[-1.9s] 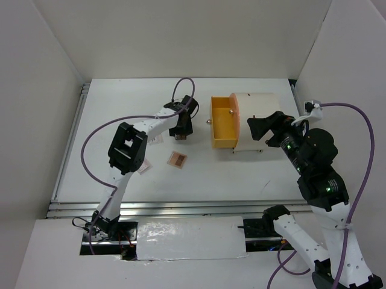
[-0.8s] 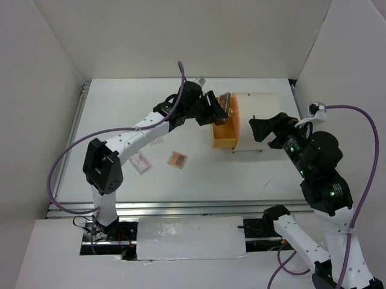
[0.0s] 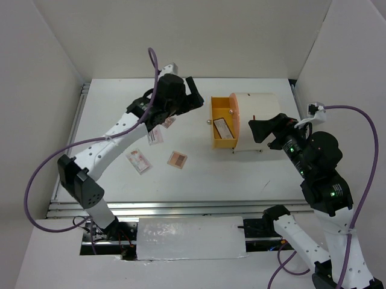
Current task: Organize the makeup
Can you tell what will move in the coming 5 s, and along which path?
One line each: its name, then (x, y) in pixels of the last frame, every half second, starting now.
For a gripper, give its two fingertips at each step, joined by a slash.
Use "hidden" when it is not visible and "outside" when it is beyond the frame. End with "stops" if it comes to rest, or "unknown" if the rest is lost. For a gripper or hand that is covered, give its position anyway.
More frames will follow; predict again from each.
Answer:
square peach eyeshadow palette: (177, 160) (177, 160) (177, 160) (179, 155) (209, 118) (223, 111) (222, 130) (222, 134) stops
robot's left gripper: (182, 107)/(202, 100) (163, 150)/(182, 154) (168, 157)/(186, 161) (170, 159)/(185, 161) (201, 110)/(214, 109) (217, 115)/(229, 110) (217, 113)/(231, 107) (171, 89)/(189, 79) (152, 116)/(168, 107) (161, 123)/(176, 113) (159, 127)/(173, 117)
robot's right gripper: (250, 118)/(268, 123) (239, 126)/(256, 124) (236, 128)/(252, 125) (236, 127)/(252, 123) (235, 125)/(252, 122) (235, 124)/(252, 122) (235, 124)/(252, 122) (235, 124)/(251, 122) (229, 125)/(245, 123) (226, 128)/(241, 125) (225, 129)/(240, 127)

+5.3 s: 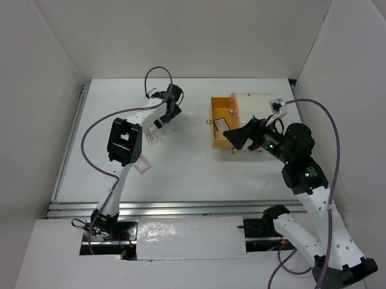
small clear palette with round pans: (166, 119) (164, 119) (161, 119) (161, 119) (161, 118) (162, 118) (175, 113) (203, 102) (218, 103) (215, 108) (215, 108)
robot's left gripper: (159, 126)/(173, 115) (152, 129)/(167, 121) (150, 117)/(167, 113) (153, 114)/(170, 114) (152, 118)/(169, 118) (155, 120)/(168, 120) (161, 125)/(175, 123) (199, 109)/(209, 105) (213, 109)/(225, 102) (208, 109)/(223, 102) (197, 117)/(199, 116)
robot's right gripper: (224, 130)/(239, 128) (224, 131)/(238, 127) (223, 130)/(237, 127) (222, 130)/(236, 127) (222, 130)/(236, 127) (221, 129)/(236, 127) (222, 129)/(236, 126) (223, 128)/(237, 126) (225, 128)/(239, 125) (226, 128)/(240, 125) (234, 111)/(251, 115)

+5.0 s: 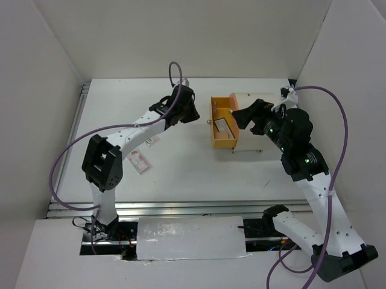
small clear palette with round pans: (215, 108) (217, 108) (227, 113) hidden hidden hidden hidden hidden hidden hidden hidden
yellow drawer: (224, 122) (226, 122) (231, 122) (240, 122) (243, 122) (243, 122) stops
robot's left gripper: (197, 117)/(199, 116) (207, 117)/(212, 117) (212, 118)/(218, 117) (221, 121)/(231, 118) (213, 124)/(228, 117) (216, 131)/(230, 124) (217, 130)/(230, 122) (219, 130)/(230, 122) (224, 132)/(232, 125) (228, 128)/(232, 123) (230, 126)/(233, 123)
robot's right gripper: (234, 111)/(251, 115) (245, 99)/(264, 107) (242, 106)/(259, 112) (238, 104)/(253, 110) stops

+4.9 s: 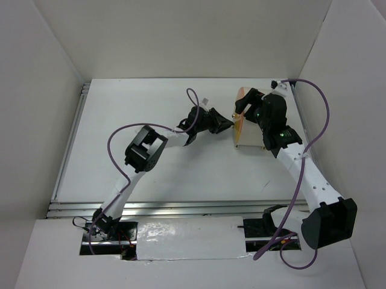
yellow drawer: (245, 119) (243, 119) (242, 118) (238, 114) (237, 111) stops
round cream makeup organizer: (259, 117) (257, 117) (254, 116) (251, 112) (250, 109) stops
gray-green drawer: (244, 124) (242, 124) (240, 124) (237, 119) (236, 117) stops
robot's left gripper: (230, 126)/(233, 123) (228, 127)/(230, 124) (225, 127)/(227, 124) (221, 123)/(223, 121) (220, 121)/(224, 117) (218, 123)/(226, 114) (218, 125)/(225, 116) (218, 124)/(225, 116) (218, 123)/(225, 115) (218, 123)/(225, 114) (220, 118)/(225, 110)
robot's right gripper: (238, 102)/(252, 109) (237, 102)/(252, 109) (237, 101)/(252, 108) (237, 101)/(252, 108) (236, 116)/(251, 122) (235, 109)/(251, 115) (235, 93)/(252, 97) (233, 95)/(251, 98) stops

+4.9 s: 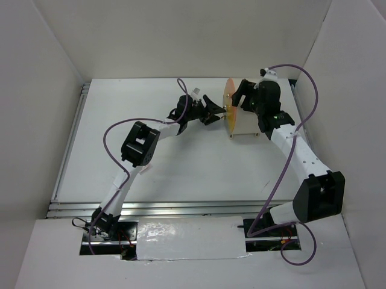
gray-green drawer: (236, 115) (237, 115) (238, 114) (238, 114) (239, 114) (237, 114) (232, 114) (226, 114) (220, 114) stops
robot's left gripper: (220, 118)/(225, 110) (222, 120)/(226, 114) (224, 119)/(226, 115) (222, 120)/(226, 113) (224, 118)/(227, 114) (225, 117)/(227, 114) (221, 118)/(222, 115) (209, 118)/(211, 115) (203, 119)/(205, 116) (193, 122)/(200, 112) (156, 116)/(170, 104)

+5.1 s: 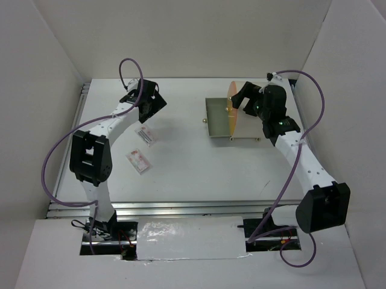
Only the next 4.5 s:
clear case of dark false eyelashes: (147, 135) (147, 135) (147, 135) (148, 134) (149, 133) (160, 125) (207, 103) (211, 116) (215, 126) (215, 126)
yellow drawer: (239, 112) (237, 120) (237, 117) stops
round cream makeup organizer: (252, 110) (251, 118) (250, 114) stops
gray-green drawer: (219, 117) (216, 125) (215, 123) stops
robot's left gripper: (147, 118)/(162, 106) (138, 136)/(154, 126) (138, 141)/(153, 131) (141, 139)/(153, 131) (142, 138)/(154, 130) (156, 129)/(169, 122) (203, 106)/(213, 101) (204, 110)/(217, 103) (136, 132)/(151, 119) (127, 162)/(143, 151)
robot's right gripper: (233, 97)/(251, 104) (229, 107)/(248, 112) (228, 103)/(247, 106) (228, 99)/(248, 102) (232, 98)/(252, 102) (243, 93)/(265, 96) (237, 102)/(258, 104) (238, 103)/(258, 104) (234, 105)/(253, 106) (229, 108)/(248, 108)

